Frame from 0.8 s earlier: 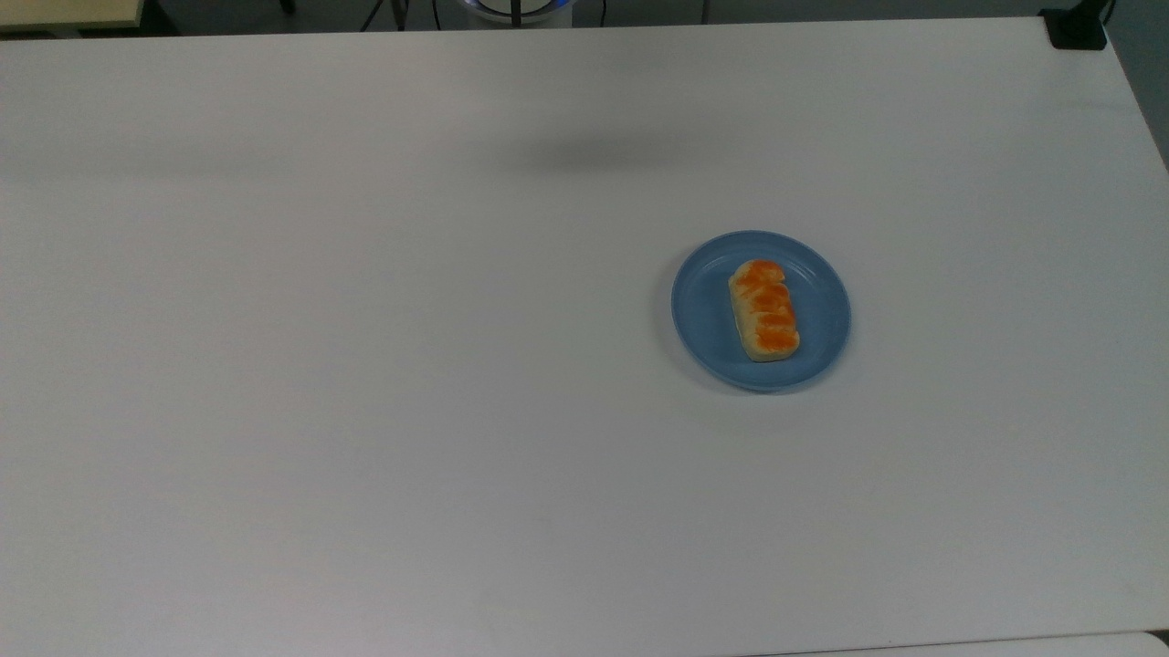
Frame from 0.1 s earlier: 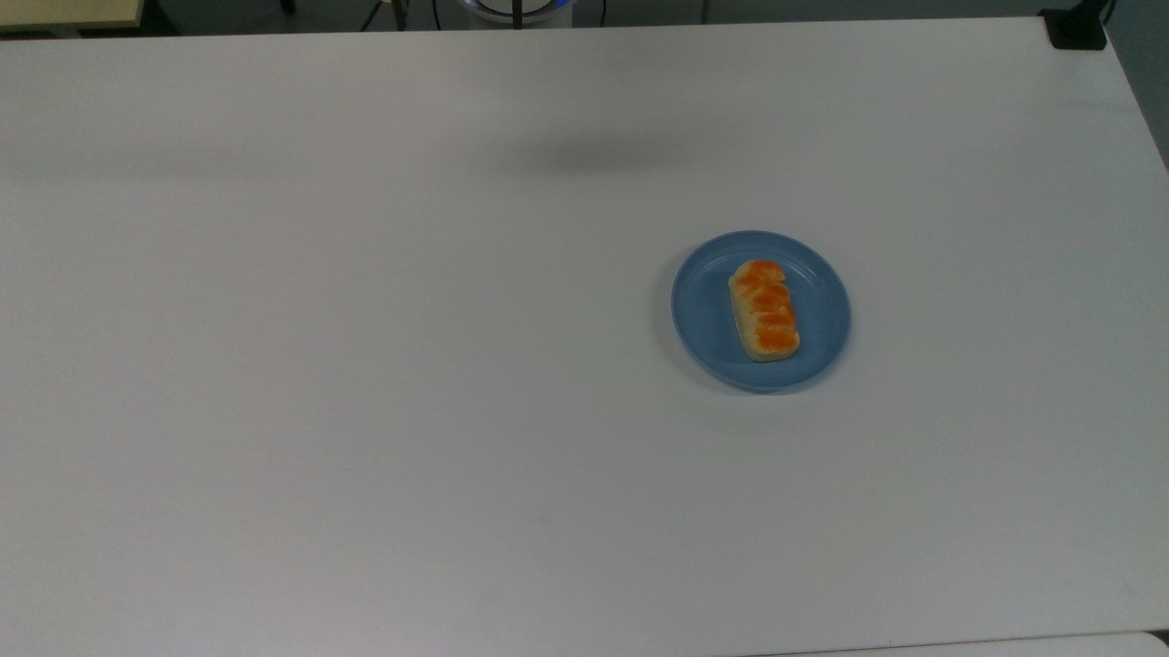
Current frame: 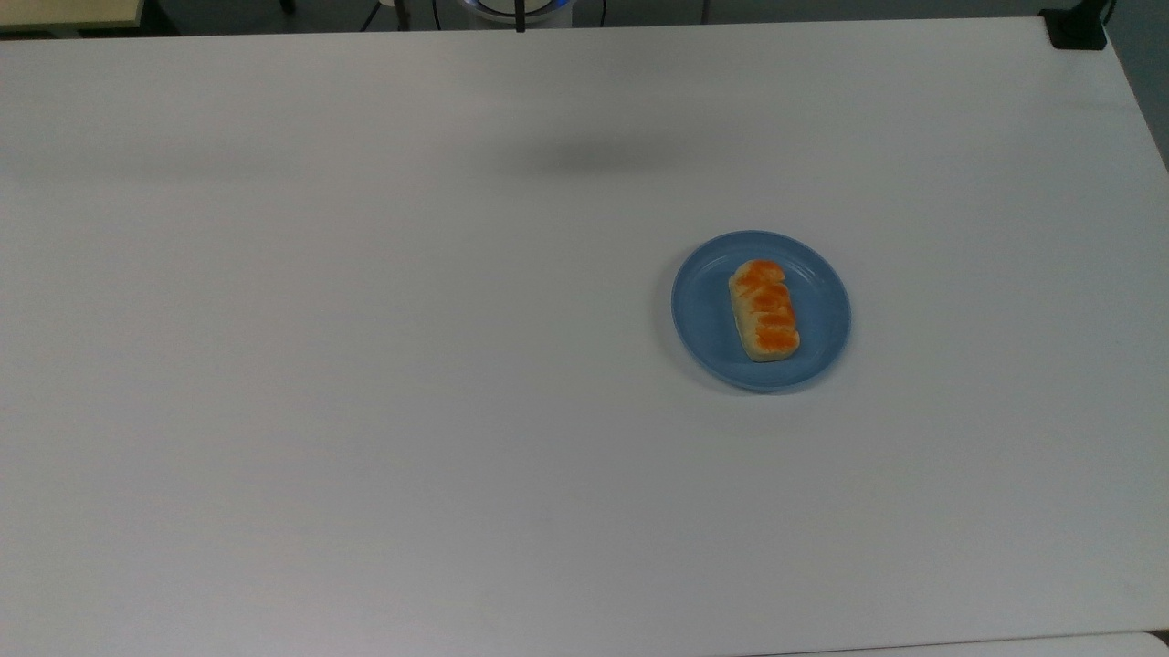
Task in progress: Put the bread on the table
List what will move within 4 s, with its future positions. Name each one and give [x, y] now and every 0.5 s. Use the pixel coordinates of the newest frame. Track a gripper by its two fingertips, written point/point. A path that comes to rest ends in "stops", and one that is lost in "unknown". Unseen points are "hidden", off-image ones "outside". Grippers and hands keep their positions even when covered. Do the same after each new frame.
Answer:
golden bread loaf: [765, 310] [765, 310] [765, 310] [765, 311] [753, 315] [676, 314] [530, 333] [502, 336] [502, 336]
gripper: [417, 25]/[519, 26] [562, 139]/[660, 133] [698, 270]/[782, 265] [721, 308]/[795, 307] [744, 317]/[780, 317] [656, 311]/[696, 312] [489, 330]/[530, 331] [452, 338]/[531, 340] [461, 225]/[553, 231]

